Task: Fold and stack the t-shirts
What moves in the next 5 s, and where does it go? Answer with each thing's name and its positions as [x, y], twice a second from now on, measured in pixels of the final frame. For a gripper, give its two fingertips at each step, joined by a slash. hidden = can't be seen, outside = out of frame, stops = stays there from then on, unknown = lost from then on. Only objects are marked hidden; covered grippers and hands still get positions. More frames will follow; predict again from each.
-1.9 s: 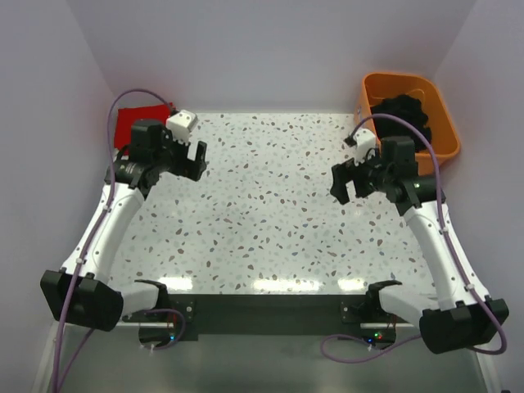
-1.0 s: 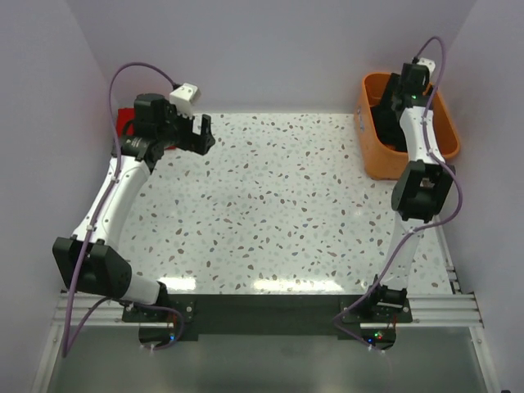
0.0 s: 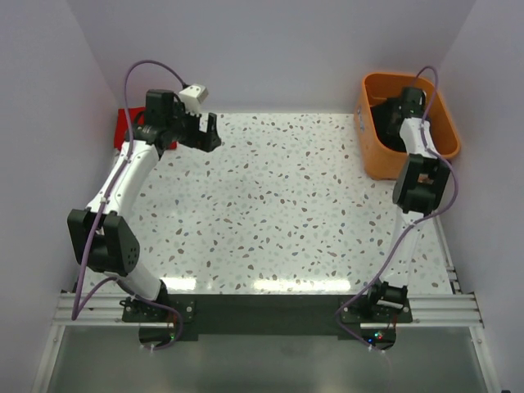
black t-shirt: [401, 123] [400, 106] [403, 70] [310, 66] [254, 199] [254, 199] [254, 199] [250, 199] [239, 199] stops
robot's left gripper: [196, 134]/[220, 141] [198, 136]/[221, 143] [188, 136]/[212, 140] [181, 136]/[206, 139] [175, 143]/[200, 151] [186, 182]/[201, 190] [199, 186]/[213, 195] [203, 188]/[203, 188] [190, 188]/[190, 188] [191, 196]/[191, 196] [190, 197]/[190, 197]
robot's right gripper: [396, 132]/[396, 132] [413, 90]/[413, 90] [420, 21]/[420, 21] outside [328, 126]/[350, 131] [294, 199]/[311, 192] [289, 219]/[305, 214] [291, 215]/[291, 215] [288, 214]/[299, 210] [252, 226]/[263, 220] [255, 223]/[255, 223]

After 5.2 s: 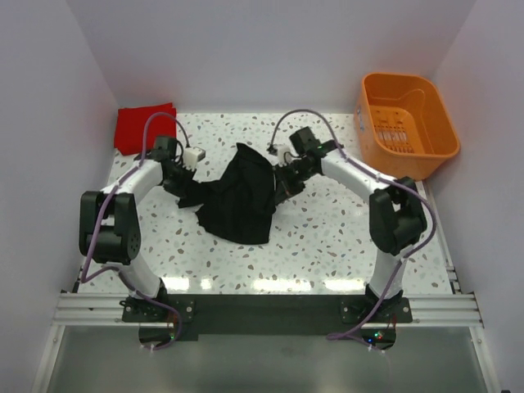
black t-shirt: [237, 197] [236, 206] [237, 169] [237, 186] [237, 197] [238, 198] [239, 198] [240, 198] [240, 198] [245, 176] [261, 108]
robot's left gripper: [187, 197]/[187, 197] [150, 181]/[150, 181] [138, 132]/[138, 132] [146, 176]/[146, 176] [202, 163]/[212, 172] [229, 169]/[237, 174] [235, 177]/[242, 181] [242, 180]/[245, 181] [245, 178]/[246, 179] [234, 156]/[234, 156] [138, 39]/[138, 39]
robot's right gripper: [275, 204]/[275, 204] [359, 170]/[359, 170] [373, 122]/[373, 122] [363, 168]/[363, 168] [351, 212]/[351, 212] [353, 200]/[353, 200] [353, 197]/[353, 197] [353, 197]/[353, 197] [353, 197]/[353, 197] [353, 177]/[353, 177] [390, 48]/[390, 48]

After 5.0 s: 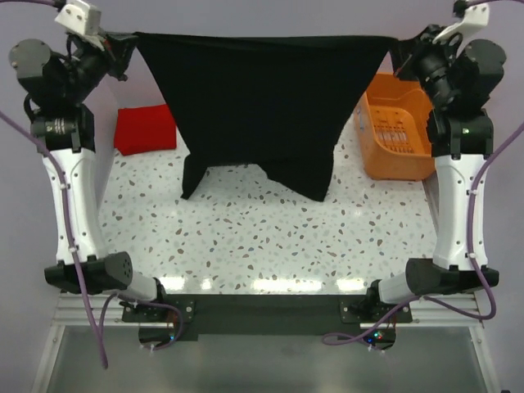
black t-shirt: [262, 102] [258, 82] [271, 139] [273, 198] [264, 216] [264, 216] [264, 216] [266, 214] [268, 207] [263, 205] [262, 210]
robot's left gripper: [133, 34]/[133, 34] [62, 12]/[62, 12] [38, 40]/[38, 40] [153, 109]/[153, 109] [146, 126]/[161, 126] [192, 151]/[203, 160] [185, 167]/[195, 178] [177, 182]/[186, 193] [170, 217]/[180, 227] [182, 181]/[191, 190] [172, 215]/[180, 223]
robot's right gripper: [394, 41]/[394, 41] outside outside [328, 74]/[328, 74] [299, 104]/[322, 91] [323, 163]/[344, 146] [337, 210]/[352, 193] [346, 213]/[356, 199] [321, 150]/[331, 133] [314, 142]/[329, 122] [325, 219]/[334, 208]

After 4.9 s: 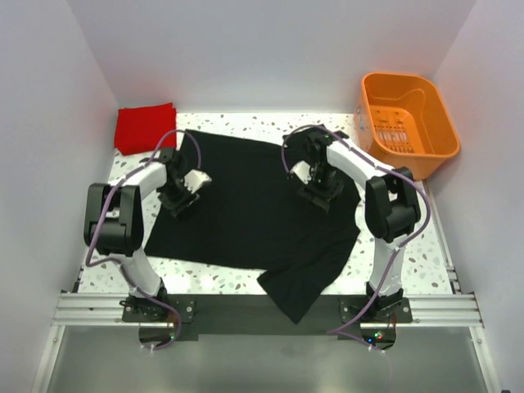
robot's left gripper: [172, 212]/[181, 220] [175, 218]/[185, 227] [178, 129]/[191, 137] [179, 125]/[193, 132] [181, 131]/[193, 138] [184, 133]/[190, 139] [184, 136]/[188, 141] [189, 140]/[189, 140] [188, 134]/[188, 134] [182, 122]/[187, 126] [183, 131]/[188, 136]
robot's right gripper: [324, 217]/[333, 205] [333, 215]/[341, 205] [323, 138]/[337, 133] [317, 140]/[330, 138] [320, 137]/[320, 137] [320, 137]/[320, 137] [320, 137]/[320, 137] [320, 137]/[320, 137] [323, 118]/[323, 118] stops

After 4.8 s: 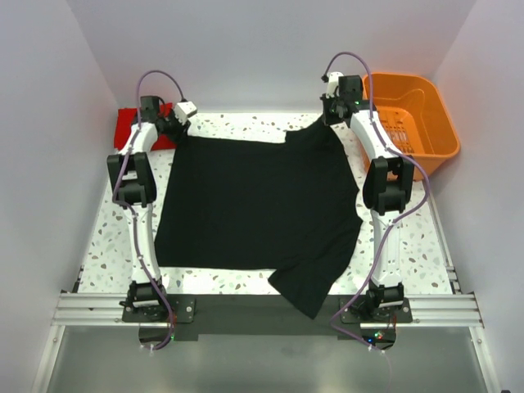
black t-shirt: [264, 209] [264, 209] [264, 209] [263, 207] [261, 205] [260, 207] [260, 215] [260, 220] stops
robot's left gripper: [183, 131]/[188, 136] [184, 137]/[188, 140] [187, 140]/[187, 140] [188, 135]/[189, 135] [177, 122]/[177, 123] [173, 136]/[173, 136] [172, 162]/[172, 162] [172, 180]/[173, 180] [175, 184]/[175, 184] [172, 171]/[172, 171] [172, 177]/[172, 177]
robot's right gripper: [324, 118]/[324, 118] [324, 120]/[324, 120] [324, 119]/[324, 119] [324, 119]/[324, 119] [327, 117]/[327, 117] [329, 130]/[329, 130] [331, 158]/[331, 158] [329, 181]/[329, 181] [330, 172]/[330, 172] [332, 163]/[332, 163] [332, 183]/[332, 183]

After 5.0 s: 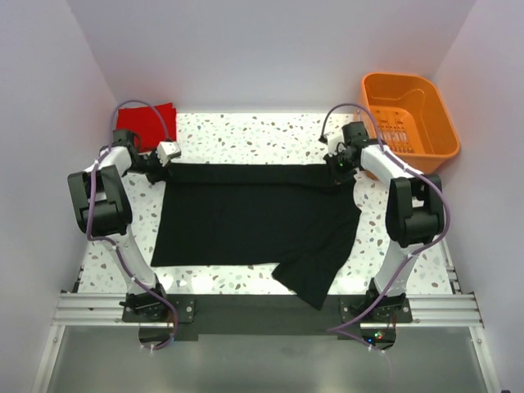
robot's left gripper: [172, 177]/[172, 178] [172, 169]/[177, 179] [258, 143]/[264, 155] [281, 164]/[288, 171] [291, 165]/[299, 171] [296, 167]/[299, 169] [298, 169]/[298, 169] [293, 188]/[294, 190] [254, 181]/[256, 186] [166, 168]/[173, 171] [142, 184]/[154, 184]
robot's right gripper: [331, 184]/[331, 184] [325, 191]/[334, 187] [329, 175]/[339, 173] [329, 180]/[337, 179] [331, 183]/[339, 182] [334, 182]/[334, 182] [332, 179]/[332, 179] [334, 201]/[334, 201] [332, 201]/[338, 195] [328, 207]/[336, 203] [327, 213]/[337, 212]

